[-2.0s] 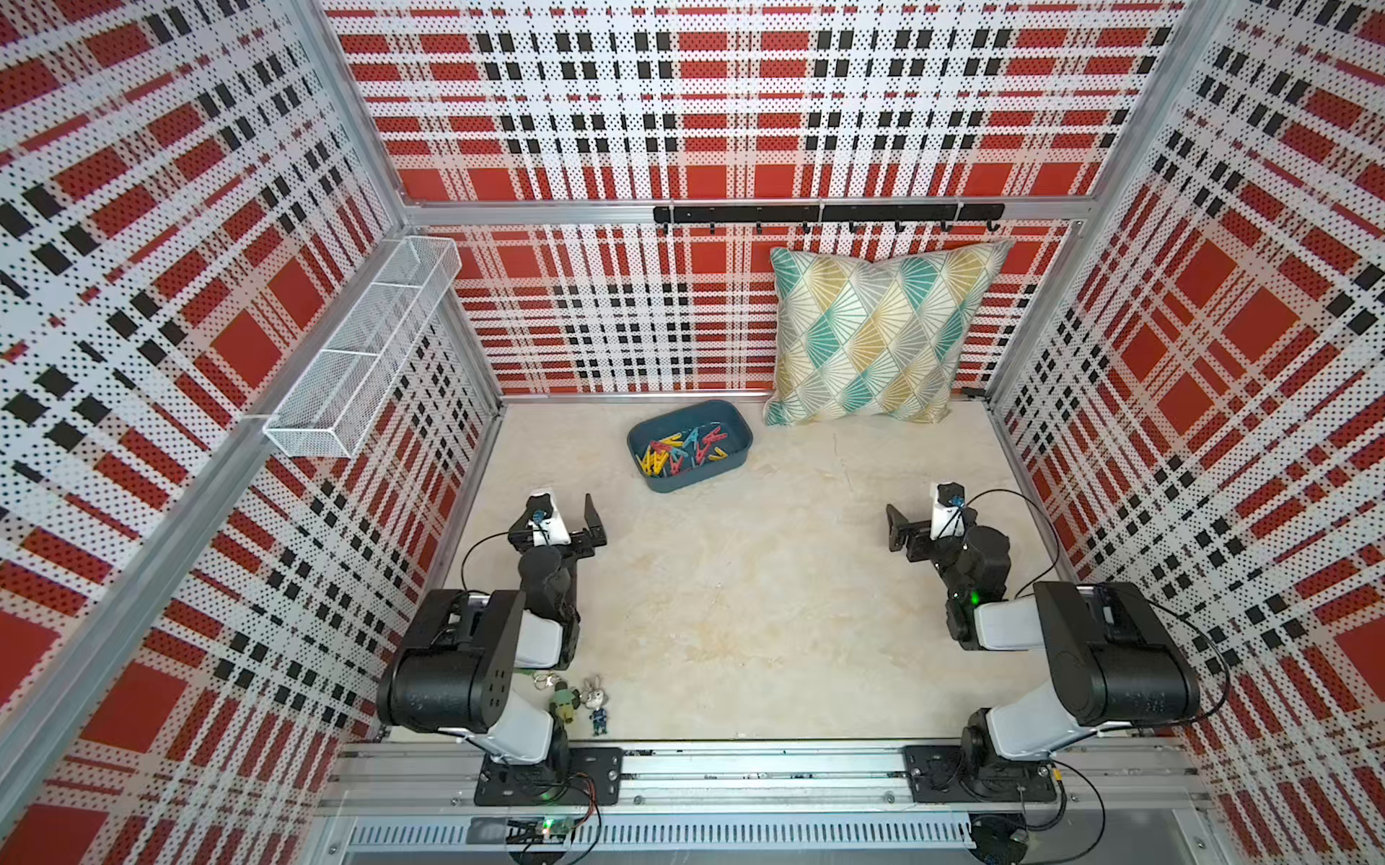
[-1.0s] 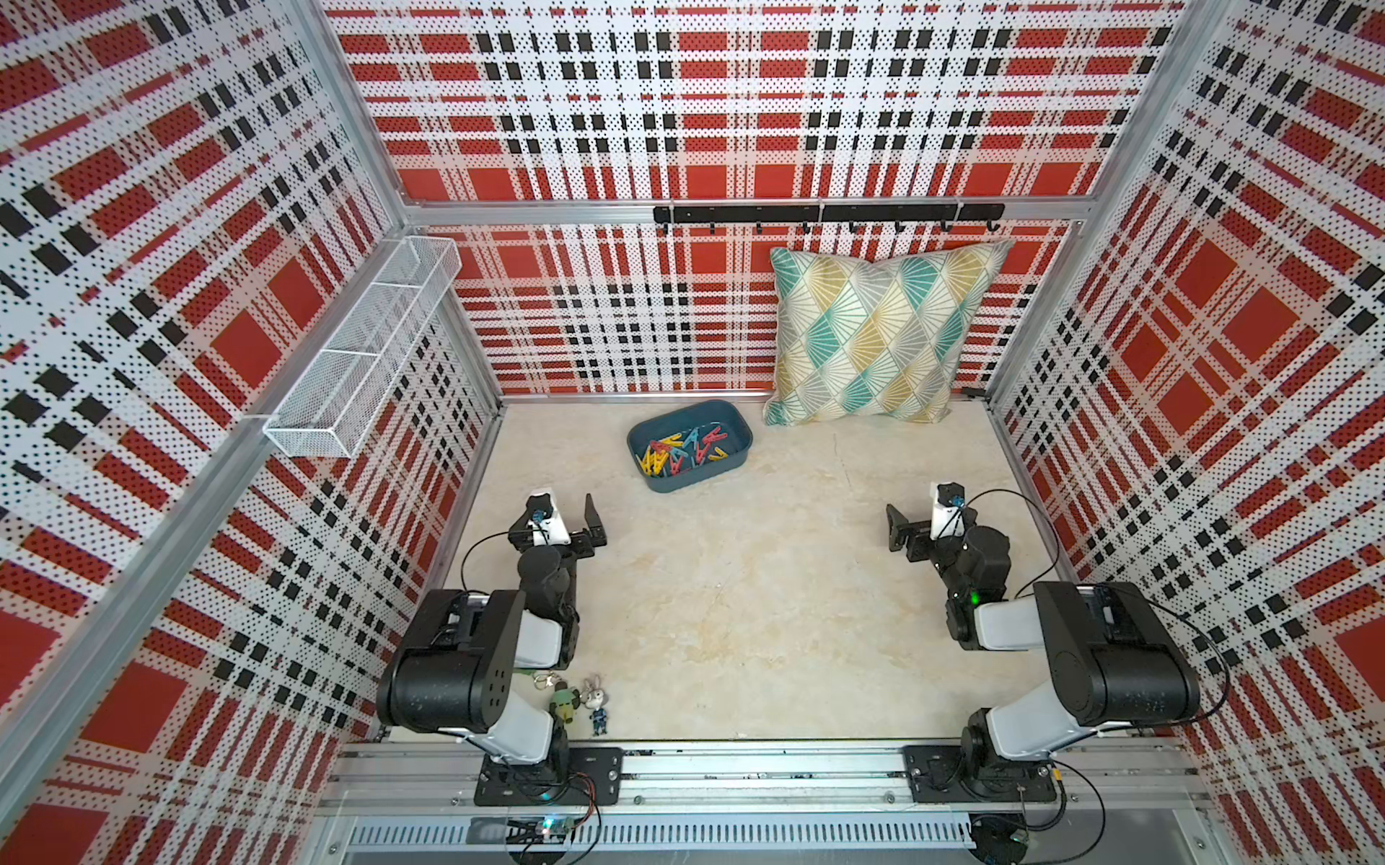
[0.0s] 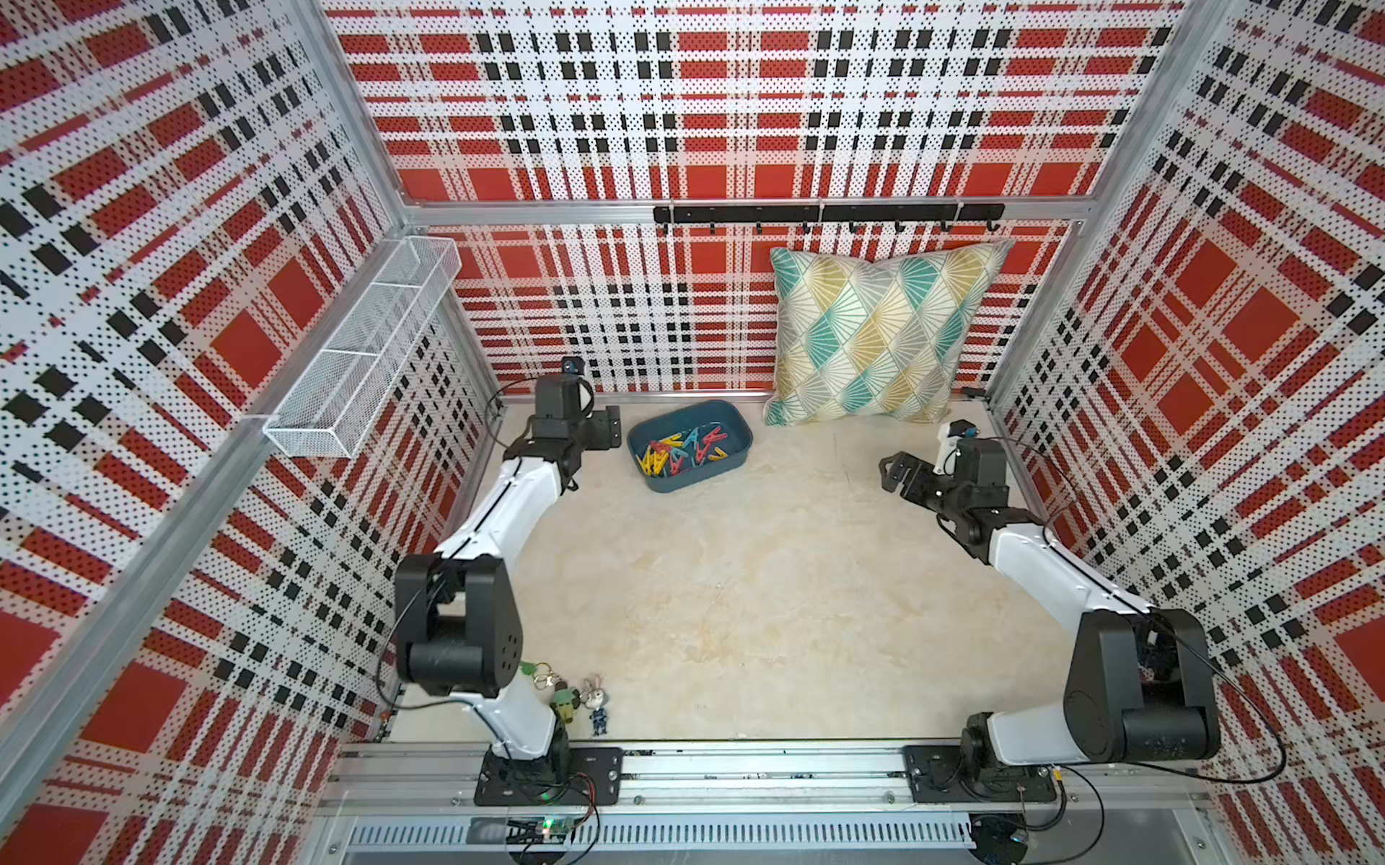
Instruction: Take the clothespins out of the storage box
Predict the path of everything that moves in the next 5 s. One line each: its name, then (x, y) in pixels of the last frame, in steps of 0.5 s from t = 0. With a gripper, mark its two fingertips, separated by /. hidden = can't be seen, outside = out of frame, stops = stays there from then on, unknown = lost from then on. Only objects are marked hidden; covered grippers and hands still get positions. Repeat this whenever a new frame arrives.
dark teal storage box: (690, 445) (690, 445) (692, 445) (695, 445) (699, 453) (707, 485) (720, 553) (717, 578) (716, 582) (716, 582) (726, 608)
teal clothespin: (695, 439) (695, 439) (696, 439) (698, 439) (703, 448) (715, 483) (733, 550) (730, 576) (729, 580) (731, 580) (737, 604)
yellow clothespin: (673, 439) (673, 439) (674, 439) (676, 439) (682, 447) (694, 476) (714, 537) (714, 561) (714, 564) (716, 564) (713, 594)
teal clothespin: (679, 452) (679, 452) (681, 452) (683, 452) (686, 460) (694, 490) (707, 552) (706, 576) (706, 580) (707, 580) (710, 611)
robot's left gripper: (569, 418)/(615, 417) (615, 434)/(644, 428) (624, 447)/(648, 442) (628, 446)/(645, 443) (635, 444)/(639, 443) (648, 469)/(653, 469) (663, 527)/(666, 527) (649, 530)/(668, 536) (552, 492)/(605, 494) (582, 512)/(631, 523) (595, 521)/(642, 534)
robot's right gripper: (880, 464)/(921, 482) (854, 483)/(895, 495) (860, 485)/(902, 497) (862, 490)/(901, 502) (864, 487)/(903, 499) (862, 488)/(899, 499) (830, 494)/(867, 501) (786, 527)/(823, 531) (775, 581)/(803, 582) (784, 582)/(797, 583) (789, 593)/(798, 592)

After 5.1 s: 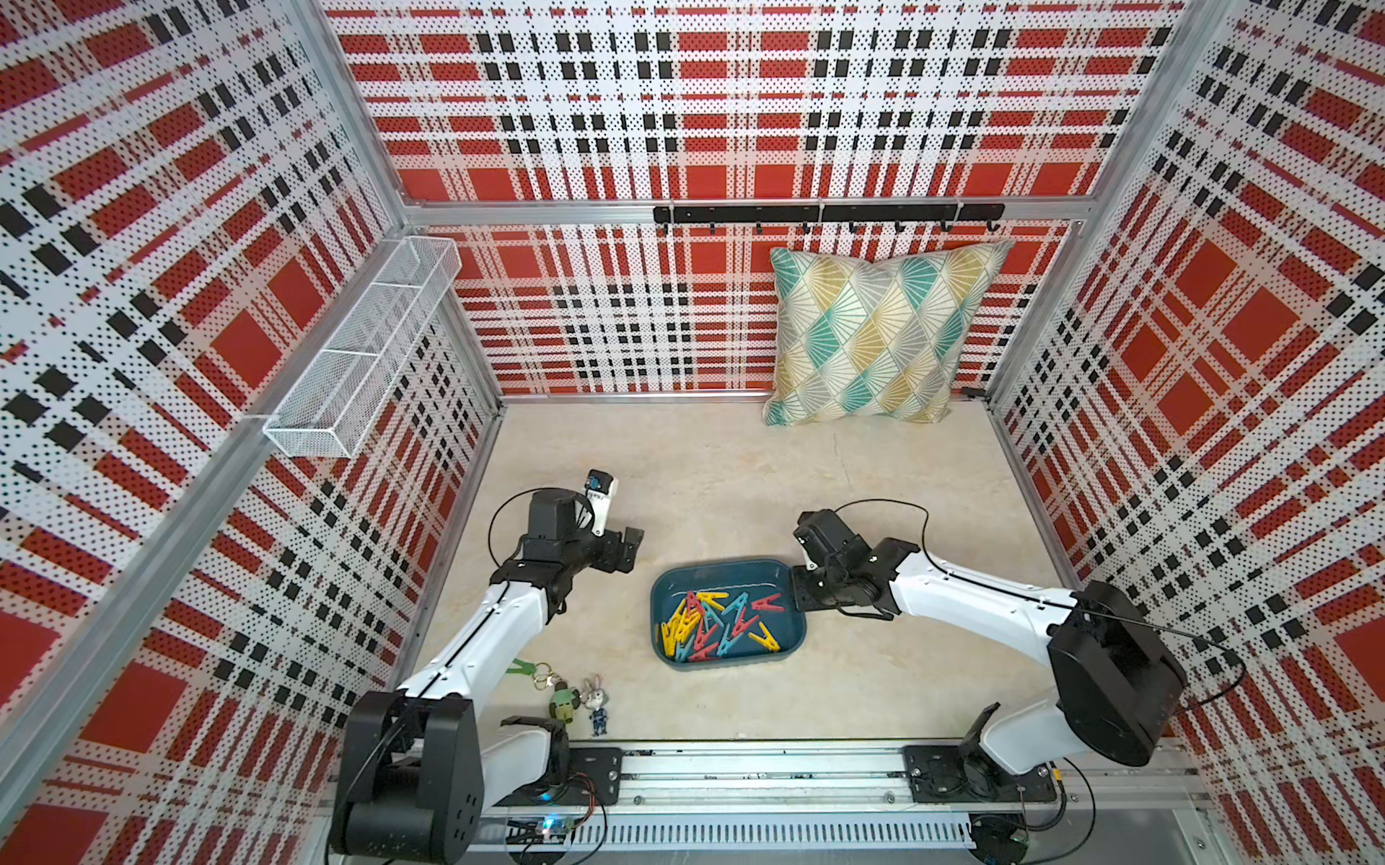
robot's right gripper: (789, 595)/(799, 594) (789, 577)/(807, 571) (742, 610)/(761, 598) (747, 609)/(766, 599) (731, 606)/(752, 600) (734, 585)/(755, 588) (734, 585)/(753, 590) (736, 591)/(754, 597) (736, 595)/(753, 601) (734, 594)/(742, 596) (734, 589)/(740, 590)

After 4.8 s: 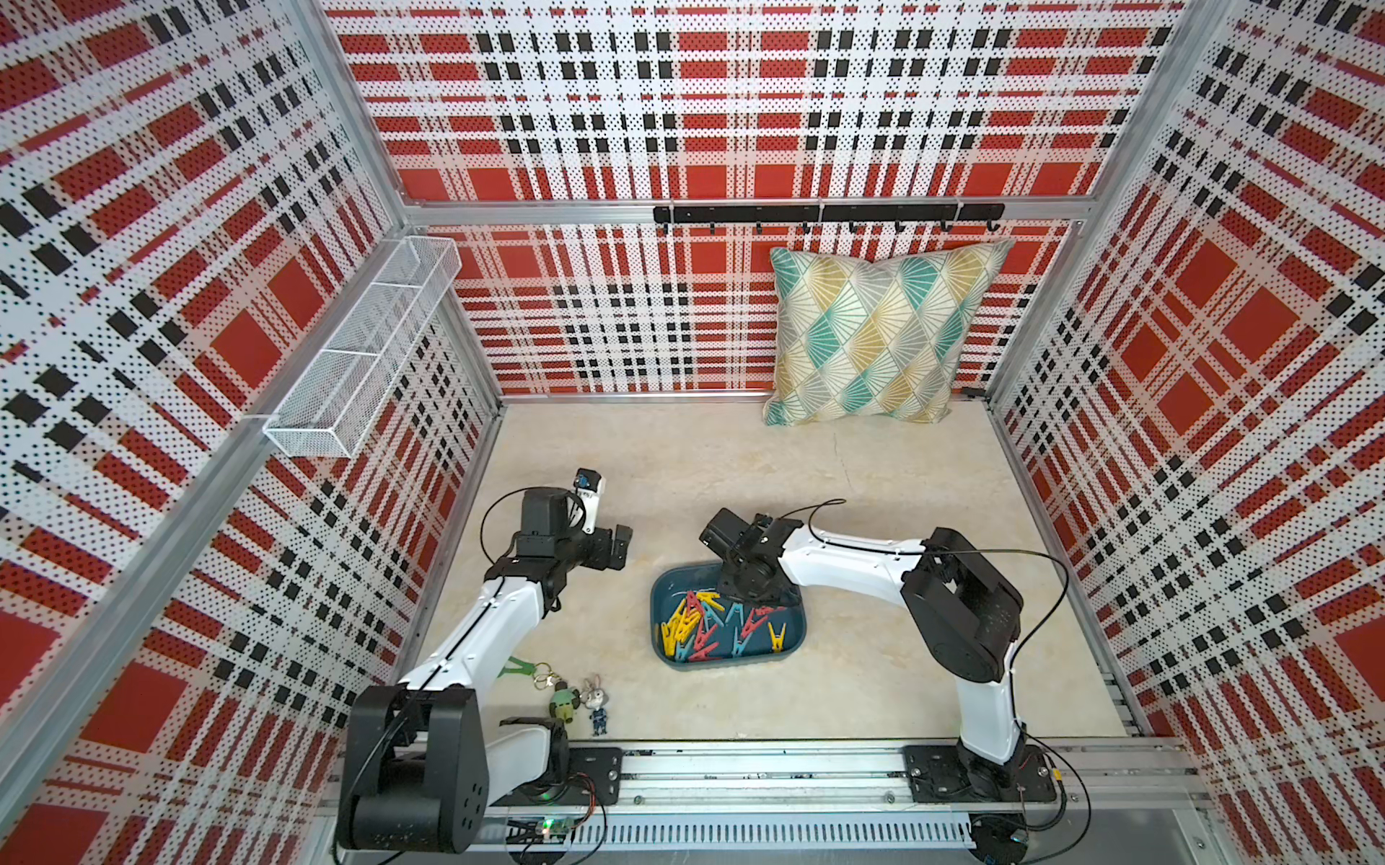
teal clothespin: (738, 610) (740, 601) (747, 590) (762, 575) (796, 535) (831, 495) (832, 487) (826, 488) (822, 489) hidden (822, 489)
robot's right gripper: (736, 593)/(743, 594) (732, 572)/(738, 573) (743, 565)/(748, 565) (759, 552)/(764, 552) (803, 523)/(808, 523) (835, 479)/(840, 480) (824, 469)/(830, 470) (817, 472)/(833, 474) (823, 466)/(840, 467) (757, 573)/(771, 564) (717, 616)/(727, 607)

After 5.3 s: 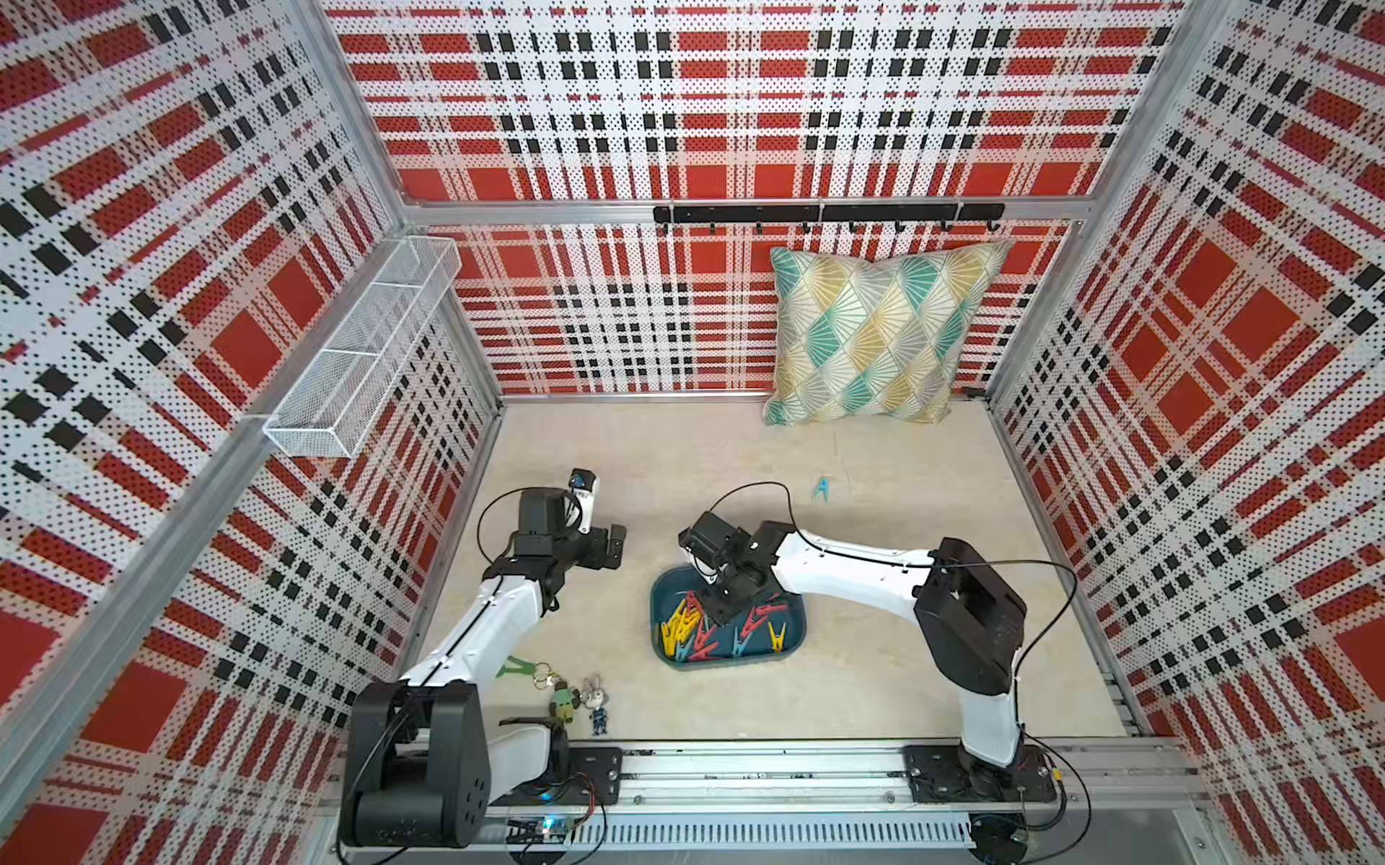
robot's right gripper: (710, 610)/(719, 603) (712, 609)/(719, 604) (711, 607)/(717, 602) (711, 608)/(718, 602) (719, 607)/(723, 605) (728, 585)/(731, 583) (787, 533)/(790, 532) (853, 511)/(857, 512) (848, 496)/(851, 496) (839, 493)/(845, 494) (837, 493)/(849, 495)

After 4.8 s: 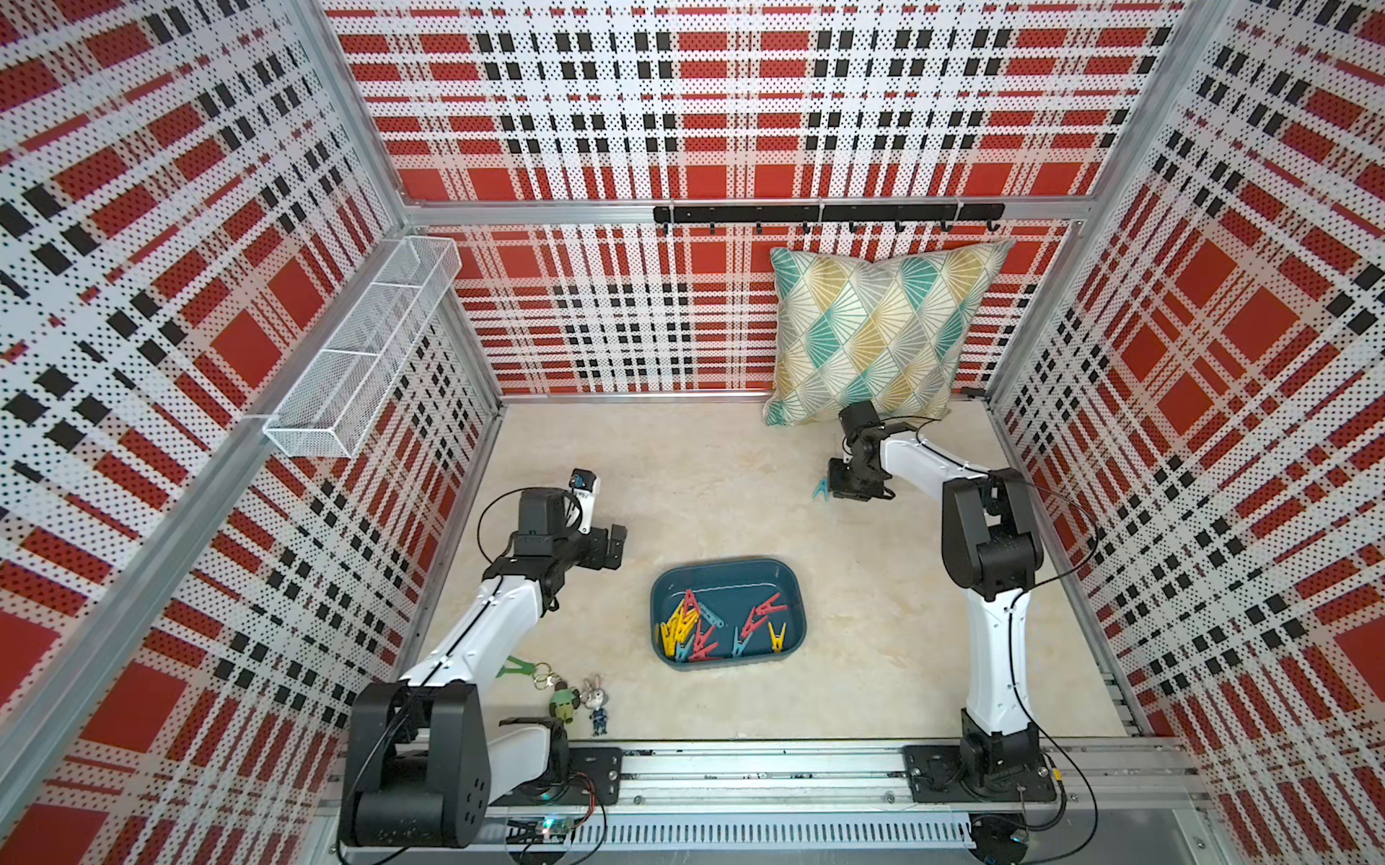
teal clothespin: (710, 616) (710, 616) (710, 616) (710, 616) (710, 616) (710, 616) (710, 616) (710, 616) (708, 609) (716, 597) (736, 564)
robot's right gripper: (837, 493)/(848, 494) (840, 481)/(853, 483) (808, 490)/(822, 489) (732, 574)/(744, 567) (710, 606)/(721, 601) (708, 620)/(720, 617) (706, 625)/(717, 622) (706, 624)/(714, 622) (708, 619)/(711, 618) (716, 613)/(719, 613) (731, 580)/(733, 578)

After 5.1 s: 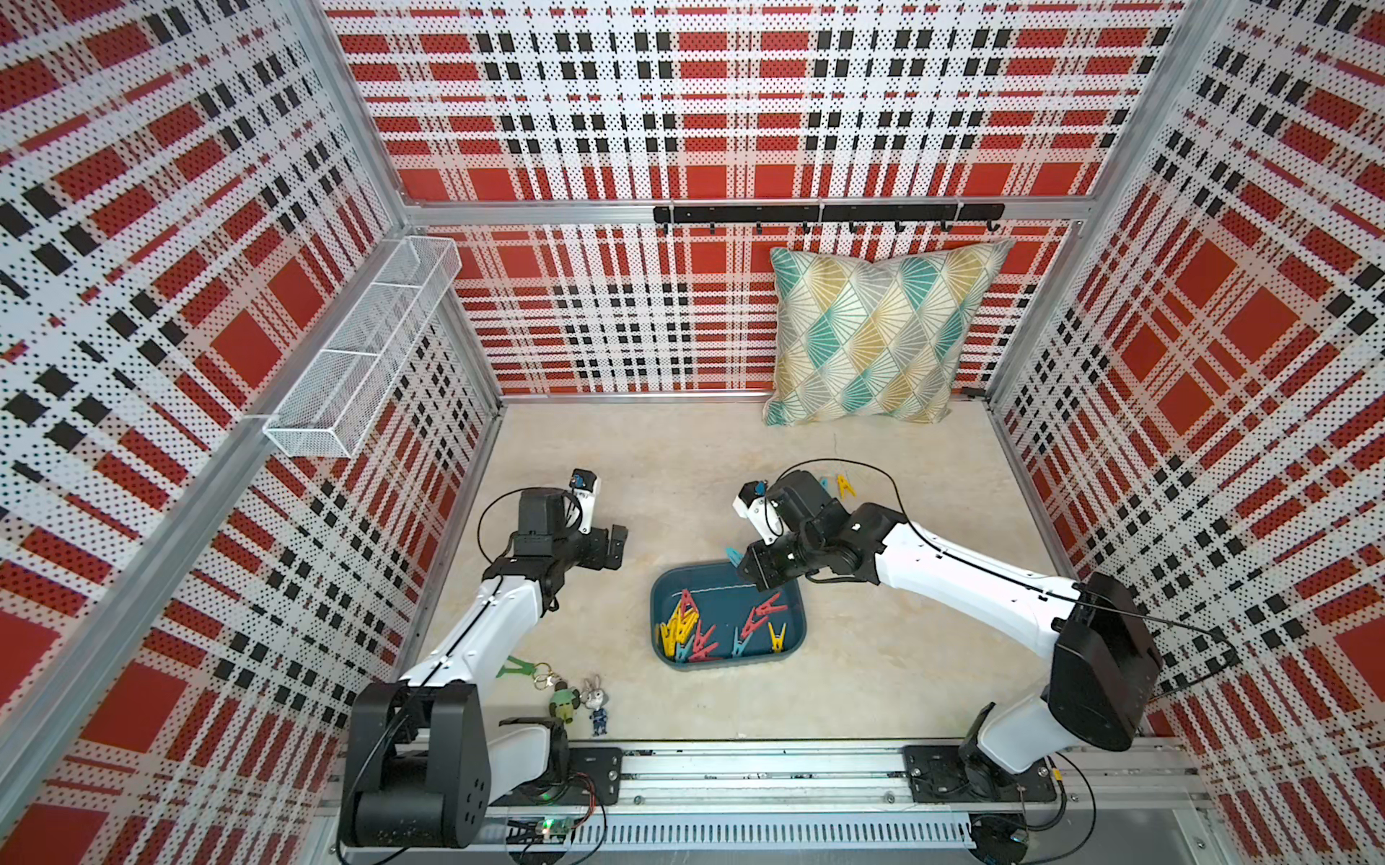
teal clothespin: (740, 558) (786, 525) hidden hidden hidden hidden hidden (872, 489) hidden (872, 489) (872, 489)
robot's right gripper: (740, 572)/(743, 571) (835, 516)/(838, 516) (871, 503)/(874, 503) (873, 499)/(876, 499) (869, 495)/(873, 495) (865, 495)/(873, 496) (863, 492)/(876, 493) (858, 475)/(877, 477) (814, 496)/(835, 492) (742, 575)/(760, 560) (723, 592)/(740, 575)

